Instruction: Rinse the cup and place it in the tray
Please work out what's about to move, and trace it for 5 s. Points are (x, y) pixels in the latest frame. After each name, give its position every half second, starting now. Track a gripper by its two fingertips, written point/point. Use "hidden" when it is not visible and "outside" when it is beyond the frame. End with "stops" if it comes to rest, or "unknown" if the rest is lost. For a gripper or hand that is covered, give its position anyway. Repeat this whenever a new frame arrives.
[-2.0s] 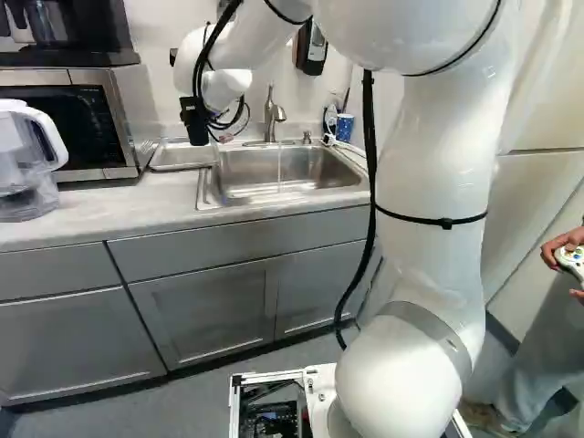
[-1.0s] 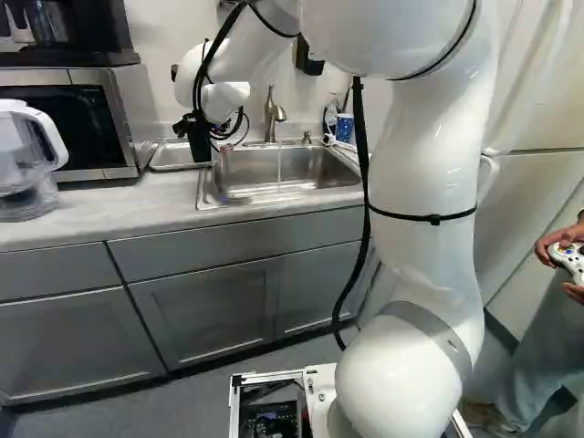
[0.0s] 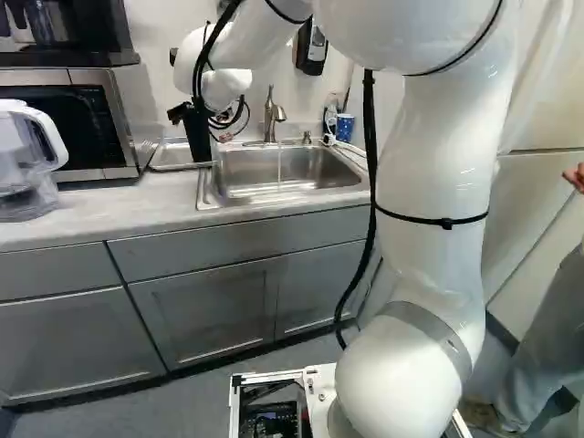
black robot gripper: (175, 122)/(220, 118) (177, 111)/(224, 107) (188, 101)/(234, 97) (203, 91)/(249, 87) (217, 84)/(262, 80) (227, 83)/(270, 79) (235, 82)/(276, 78) stops

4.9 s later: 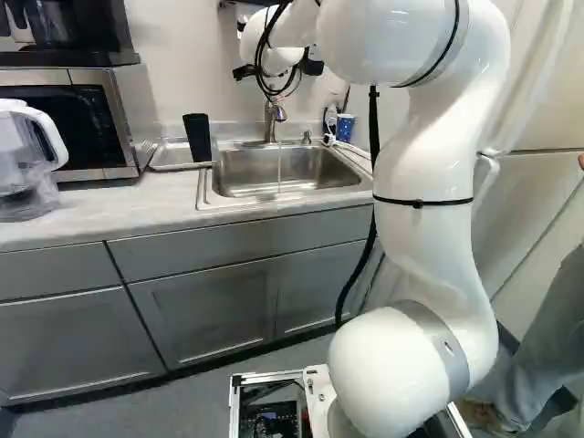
black robot gripper: (238, 79)/(277, 77) (236, 78)/(275, 76) (237, 80)/(276, 78) (238, 82)/(276, 79) (238, 83)/(276, 80) (237, 85)/(276, 82) (236, 87)/(276, 84) (236, 89)/(276, 86) (235, 92)/(276, 88) (231, 89)/(273, 86) (226, 92)/(269, 89)

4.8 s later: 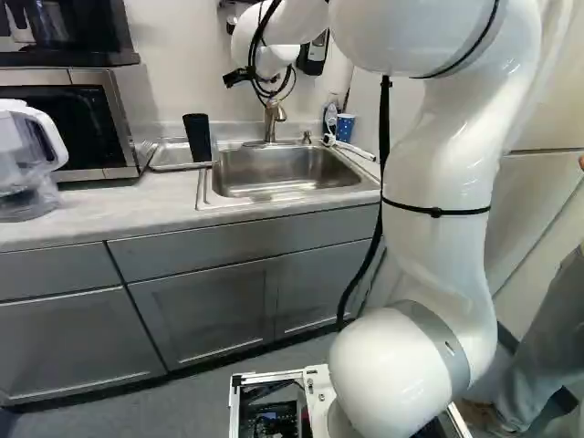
dark plastic cup: (198, 138) (198, 138) (198, 138) (198, 138) (198, 138) (198, 138) (198, 138) (198, 137) (205, 134) (218, 130) (227, 126)
metal faucet handle: (271, 99) (271, 99) (271, 99) hidden hidden (271, 99) (271, 99) (271, 98) (275, 97) (284, 96) (290, 95)
black robot gripper: (228, 87)/(271, 84) (223, 100)/(267, 96) (222, 118)/(267, 113) (234, 141)/(274, 134) (250, 146)/(291, 140) (266, 151)/(307, 145) stops

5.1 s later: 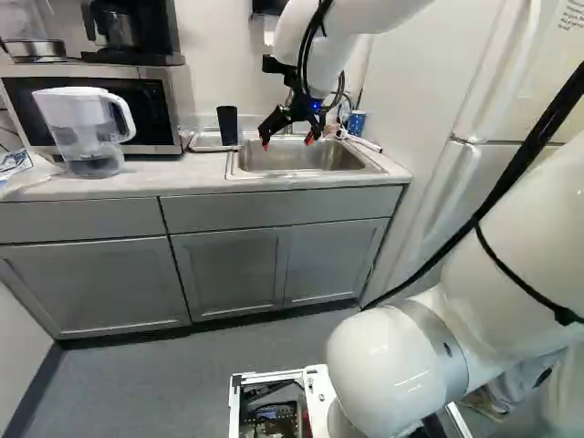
black robot gripper: (266, 151)/(307, 145) (266, 151)/(307, 145) (266, 151)/(307, 145) (266, 151)/(307, 145) (266, 151)/(307, 145) (267, 153)/(308, 147) (270, 159)/(311, 152) (275, 165)/(317, 158) (281, 174)/(325, 168) (286, 183)/(331, 177) (291, 192)/(337, 187)

